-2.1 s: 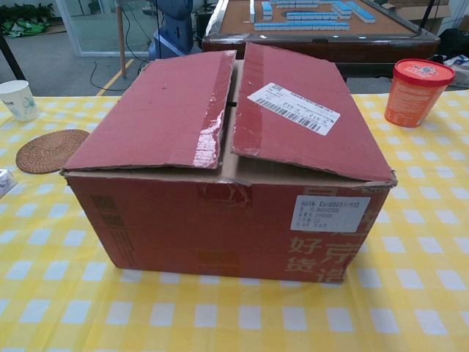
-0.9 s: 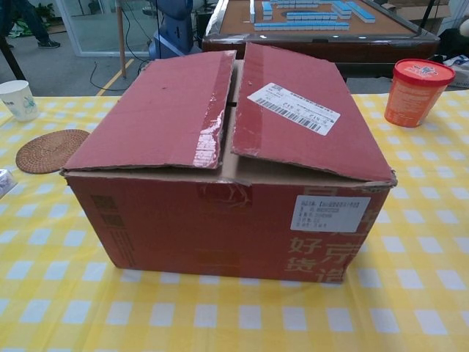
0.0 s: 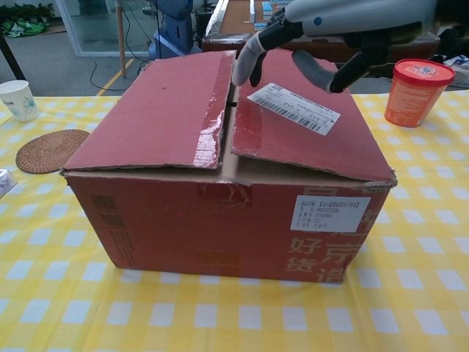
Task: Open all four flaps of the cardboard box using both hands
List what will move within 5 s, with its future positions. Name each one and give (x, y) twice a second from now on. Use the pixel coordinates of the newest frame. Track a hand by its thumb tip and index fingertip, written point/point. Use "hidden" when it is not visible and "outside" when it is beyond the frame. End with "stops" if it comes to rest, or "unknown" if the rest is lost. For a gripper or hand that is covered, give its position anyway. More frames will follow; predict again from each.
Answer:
red cardboard box: (230, 166) (230, 166) (230, 166) (235, 166) (246, 166) stops
left robot hand: outside outside outside outside outside outside outside outside (25, 75)/(93, 19) (136, 104)/(203, 48) (207, 128)/(264, 82)
right robot hand: (296, 54)/(237, 82) (254, 54)/(204, 80) (250, 80)/(207, 105) (283, 49)/(233, 77) (318, 9)/(259, 40) outside outside outside (468, 49)/(443, 22) (468, 55)/(456, 27) (468, 53)/(456, 25)

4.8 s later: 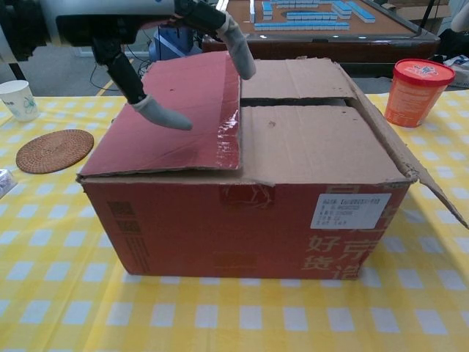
red cardboard box: (246, 166) (246, 166) (246, 166) (246, 166) (241, 167) (231, 169) (227, 170) stops
left robot hand: (189, 126)/(249, 76) (233, 129)/(279, 92) (263, 127)/(276, 106) (254, 130)/(256, 115) (228, 109)/(224, 99) (184, 34)/(171, 34) (123, 3)/(108, 3) (7, 26)/(69, 7) outside outside outside
right robot hand: (468, 55)/(454, 28) (468, 51)/(457, 22) outside outside outside outside outside outside (468, 62)/(411, 16) (404, 80)/(340, 22) (343, 94)/(282, 32)

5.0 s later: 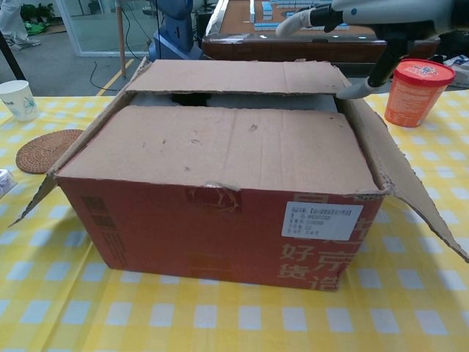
right robot hand: (339, 95)/(278, 32) (311, 102)/(255, 43) (298, 80)/(251, 21) (297, 34)/(255, 0) (299, 5)/(256, 0) outside outside (357, 32)/(310, 8) (358, 83)/(309, 71) (346, 89)/(302, 93) (342, 87)/(306, 107)

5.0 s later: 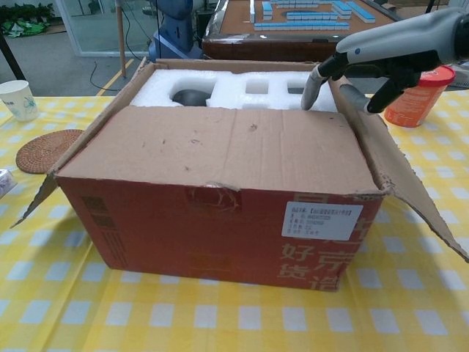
red cardboard box: (227, 170) (226, 171) (224, 172) (224, 172) (224, 172) (224, 172) (219, 177) (223, 177) stops
right robot hand: (342, 87)/(306, 107) (340, 88)/(307, 110) (346, 60)/(310, 83) (367, 18)/(315, 37) (397, 6)/(337, 0) (388, 0)/(341, 0) (320, 1)/(344, 0) (351, 3)/(367, 0) (395, 16)/(378, 4) (445, 23)/(372, 14) (464, 10)/(380, 25)

